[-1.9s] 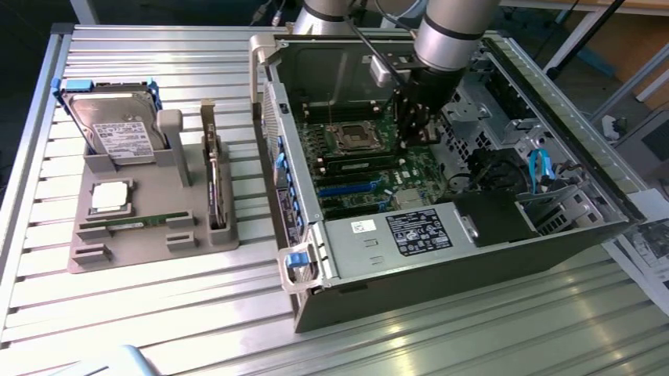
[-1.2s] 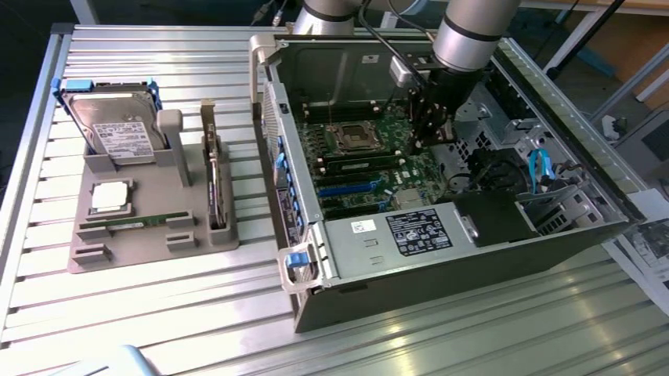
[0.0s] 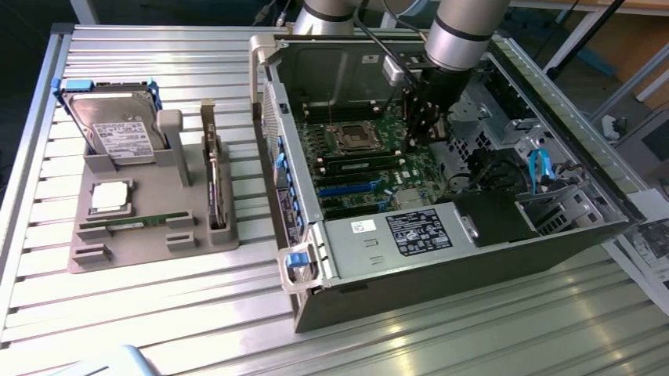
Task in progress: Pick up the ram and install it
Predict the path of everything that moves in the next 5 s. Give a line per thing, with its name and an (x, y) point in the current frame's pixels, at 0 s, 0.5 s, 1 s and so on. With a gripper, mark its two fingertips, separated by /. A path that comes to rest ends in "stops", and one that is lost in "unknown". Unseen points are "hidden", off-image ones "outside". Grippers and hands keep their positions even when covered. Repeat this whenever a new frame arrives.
black robot gripper: (406, 149)/(409, 151) (405, 149)/(408, 151) (404, 150)/(407, 152) (402, 151)/(406, 154) (402, 153)/(405, 155) (401, 155)/(404, 157) (400, 153)/(403, 155) (399, 150)/(403, 152) (383, 151)/(386, 153) (363, 153)/(366, 155) (344, 155)/(347, 157)

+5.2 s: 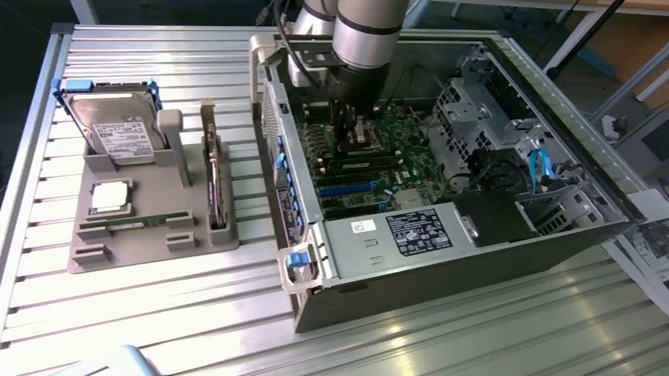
black robot gripper: (339, 156)/(342, 158) (336, 158)/(340, 160) (336, 159)/(339, 161) (336, 160)/(339, 162) (335, 162)/(338, 164) (335, 163)/(338, 165) (336, 158)/(339, 160) (338, 148)/(341, 150) (340, 144)/(343, 147) (343, 143)/(346, 145) (349, 142)/(352, 144)

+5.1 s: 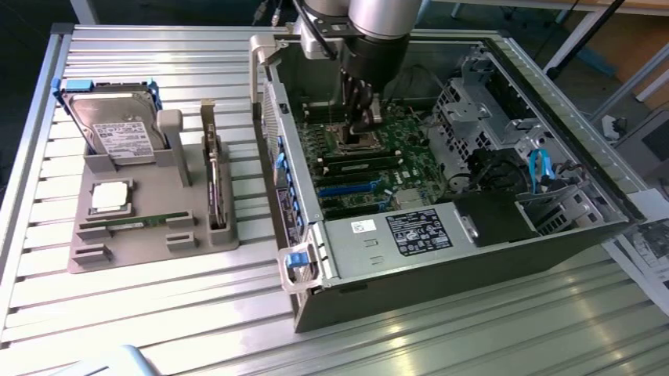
black robot gripper: (350, 142)/(353, 144) (365, 141)/(368, 143) (382, 140)/(385, 142) (401, 138)/(404, 140) (411, 137)/(414, 139) (414, 137)/(417, 139) (414, 137)/(417, 139) (412, 138)/(415, 140) (410, 139)/(413, 141) stops

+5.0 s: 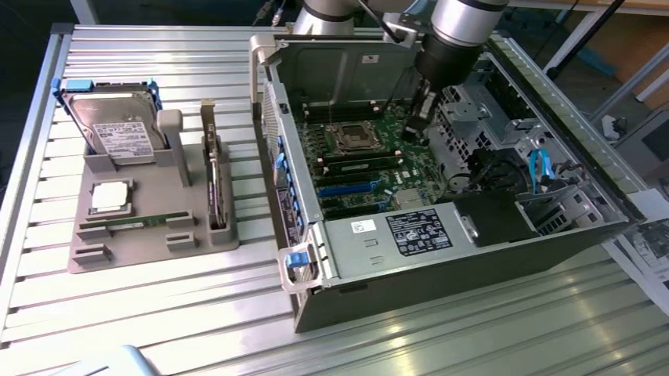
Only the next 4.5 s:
black robot gripper: (407, 139)/(409, 142) (404, 138)/(406, 141) (402, 137)/(403, 141) (400, 137)/(401, 140) (400, 136)/(400, 139) stops

